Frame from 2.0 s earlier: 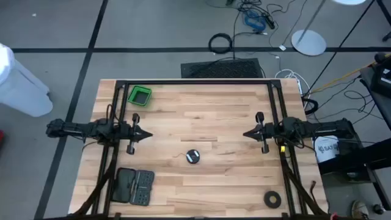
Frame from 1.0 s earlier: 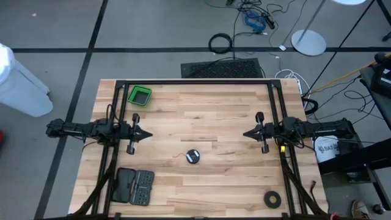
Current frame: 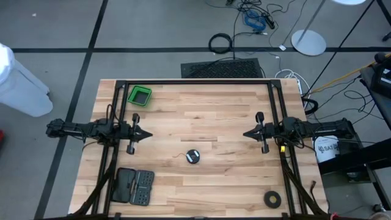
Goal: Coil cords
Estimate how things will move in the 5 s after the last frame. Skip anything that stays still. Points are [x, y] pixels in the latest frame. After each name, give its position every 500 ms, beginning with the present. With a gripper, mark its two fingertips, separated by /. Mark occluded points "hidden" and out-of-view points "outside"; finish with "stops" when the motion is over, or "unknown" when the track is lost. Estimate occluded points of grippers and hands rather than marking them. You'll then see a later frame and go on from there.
robot's right gripper: [243, 135]/[243, 135] [243, 135]/[243, 135] [243, 135]/[243, 135] [243, 135]/[243, 135] [243, 135]/[243, 135] [243, 135]/[243, 135] [243, 135]/[243, 135] [243, 135]/[243, 135] [244, 132]/[244, 132] [243, 118]/[243, 118] [231, 125]/[231, 125]

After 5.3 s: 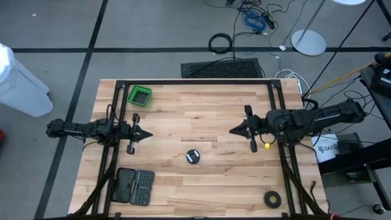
robot's left gripper: [153, 136]/[153, 136] [153, 136]/[153, 136] [153, 135]/[153, 136] [152, 134]/[152, 135] [152, 133]/[152, 133] [161, 134]/[161, 134] [182, 151]/[182, 152] [185, 161]/[185, 161] stops
robot's right gripper: [229, 132]/[229, 132] [229, 142]/[229, 142] [226, 152]/[226, 152] [222, 154]/[222, 154] [216, 159]/[216, 159] [217, 161]/[217, 161] [212, 163]/[212, 163] [207, 164]/[205, 161] [204, 160]/[201, 156] stops

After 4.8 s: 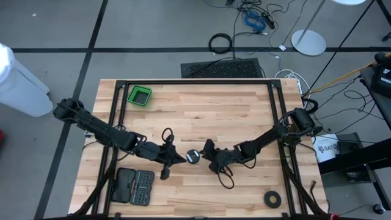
spool of red wire: [193, 156] [193, 156] [191, 155] [191, 155] [192, 156] [195, 155] [202, 153] [212, 161] stops
robot's left gripper: [186, 161]/[186, 161] [186, 161]/[186, 161] [186, 161]/[186, 161] [186, 161]/[186, 161] [186, 160]/[186, 161] [190, 158]/[190, 159] [191, 161]/[191, 162] [197, 162]/[196, 167] [207, 163]/[207, 167] [205, 158]/[205, 163] [205, 158]/[205, 162]
robot's right gripper: [202, 156]/[200, 152] [197, 158]/[194, 155] [198, 155]/[195, 153] [197, 154]/[196, 153] [196, 154]/[196, 154] [198, 153]/[198, 153] [208, 149]/[208, 149] [217, 156]/[217, 156] stops

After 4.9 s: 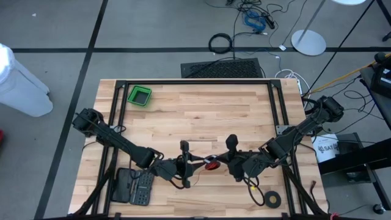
spool of red wire: [212, 163] [211, 163] [210, 162] [210, 160] [210, 158] [203, 149] [197, 151] [194, 150] stops
robot's left gripper: [205, 158]/[205, 163] [204, 156]/[205, 160] [204, 157]/[204, 157] [204, 156]/[204, 156] [204, 155]/[204, 155] [196, 146]/[196, 146] [188, 150]/[188, 151] [186, 147]/[186, 147] stops
robot's right gripper: [217, 158]/[217, 158] [216, 159]/[216, 159] [216, 158]/[216, 158] [220, 155]/[219, 153] [222, 159]/[222, 155] [221, 156]/[221, 152] [212, 158]/[211, 153] [207, 158]/[206, 154] [196, 163]/[196, 158] [185, 165]/[186, 158] [186, 162]/[187, 158]

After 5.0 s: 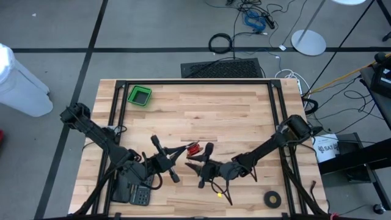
spool of red wire: [194, 149] [194, 149] [194, 146] [193, 146] [193, 150] [191, 153] [187, 149] [185, 146] [184, 145] [182, 146] [180, 152]
robot's left gripper: [186, 147]/[186, 147] [186, 147]/[186, 147] [186, 145]/[187, 145] [186, 144]/[186, 144] [186, 146]/[186, 146] [183, 153]/[183, 153] [180, 147]/[180, 147] [175, 142]/[175, 143] [175, 142]/[175, 142] [175, 144]/[175, 145] [171, 152]/[172, 152]
robot's right gripper: [186, 162]/[187, 158] [188, 159]/[188, 159] [192, 160]/[192, 160] [205, 157]/[205, 157] [209, 150]/[209, 150] [204, 155]/[204, 155] [202, 173]/[202, 173] [203, 185]/[203, 185] [209, 201]/[209, 201] [222, 184]/[222, 184] [221, 167]/[221, 167]

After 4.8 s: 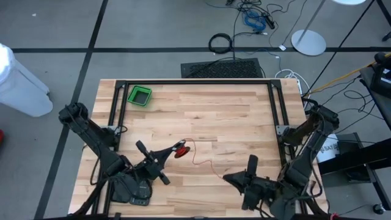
spool of red wire: [181, 150] [178, 156] [178, 156] [178, 156] [178, 155] [178, 156] stops
robot's left gripper: [173, 148]/[173, 149] [170, 154]/[170, 154] [170, 154]/[170, 154] [170, 154]/[171, 154] [170, 153]/[170, 153] [170, 153]/[171, 154] [171, 154]/[171, 154] [171, 154]/[171, 154] [175, 147]/[175, 147] [174, 151]/[174, 151] [170, 157]/[170, 157]
robot's right gripper: [223, 175]/[223, 175] [218, 167]/[218, 167] [218, 179]/[217, 175] [198, 183]/[197, 177] [189, 173]/[190, 164] [188, 166]/[189, 159] [189, 160]/[189, 158] [188, 160]/[188, 160] [187, 167]/[187, 167] [193, 174]/[193, 174] [208, 162]/[208, 162]

